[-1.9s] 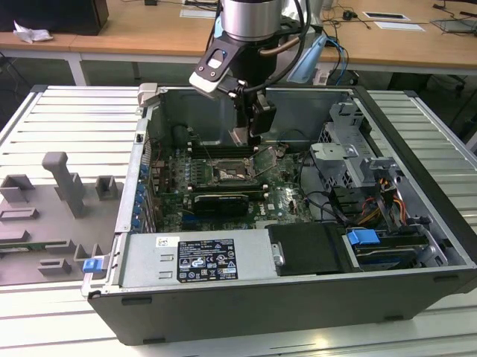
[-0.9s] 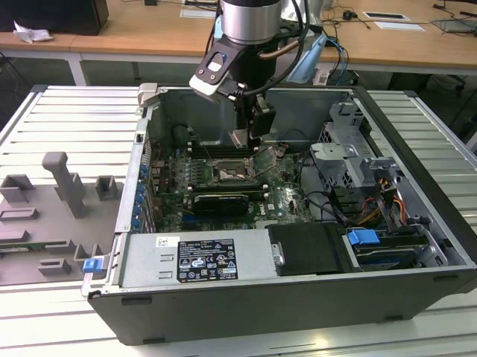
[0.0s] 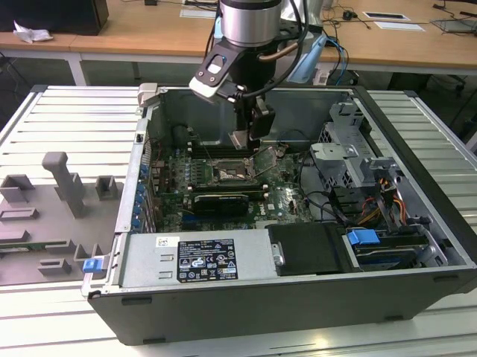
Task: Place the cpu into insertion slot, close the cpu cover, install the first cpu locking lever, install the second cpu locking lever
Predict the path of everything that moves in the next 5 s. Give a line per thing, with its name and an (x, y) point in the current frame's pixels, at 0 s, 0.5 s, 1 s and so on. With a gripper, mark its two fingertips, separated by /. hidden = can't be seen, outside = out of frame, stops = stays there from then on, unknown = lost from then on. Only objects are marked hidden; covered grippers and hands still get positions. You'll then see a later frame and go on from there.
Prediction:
square silver CPU chip: (244, 139) (244, 140) (243, 142) (243, 143) (242, 144) (242, 145) (242, 146) (242, 147) (241, 148) stops
gripper: (252, 151)/(243, 135) (251, 152)/(244, 135) (250, 153)/(244, 137) (250, 154)/(244, 138) (250, 155)/(243, 139) (250, 156)/(243, 140) (249, 157)/(243, 141) (249, 158)/(242, 142) (245, 161)/(241, 145) stops

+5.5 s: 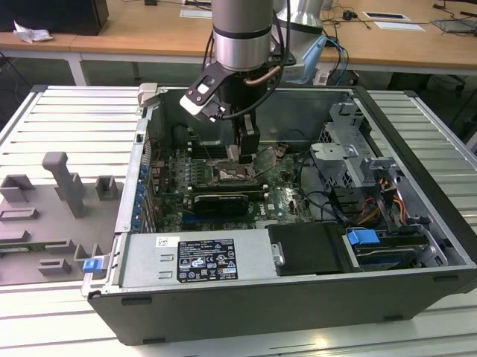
gripper: (245, 165)/(241, 149) (245, 165)/(241, 149) (244, 166)/(241, 149) (244, 167)/(240, 151) (244, 168)/(240, 152) (243, 168)/(240, 152) (242, 168)/(239, 153) (242, 169)/(239, 154) (241, 170)/(238, 155) stops

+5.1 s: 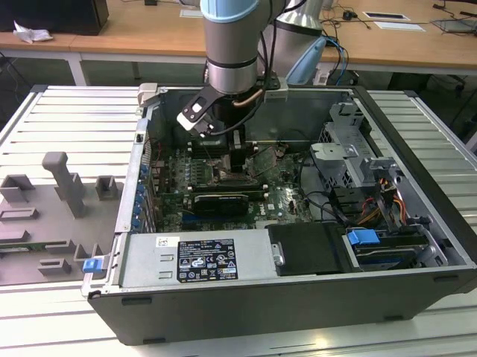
gripper: (238, 172)/(235, 157) (234, 175)/(233, 160) (234, 178)/(232, 163) (233, 179)/(232, 164) (233, 180)/(232, 165) (233, 181)/(232, 163) (232, 180)/(231, 163) (231, 179)/(229, 161) stops

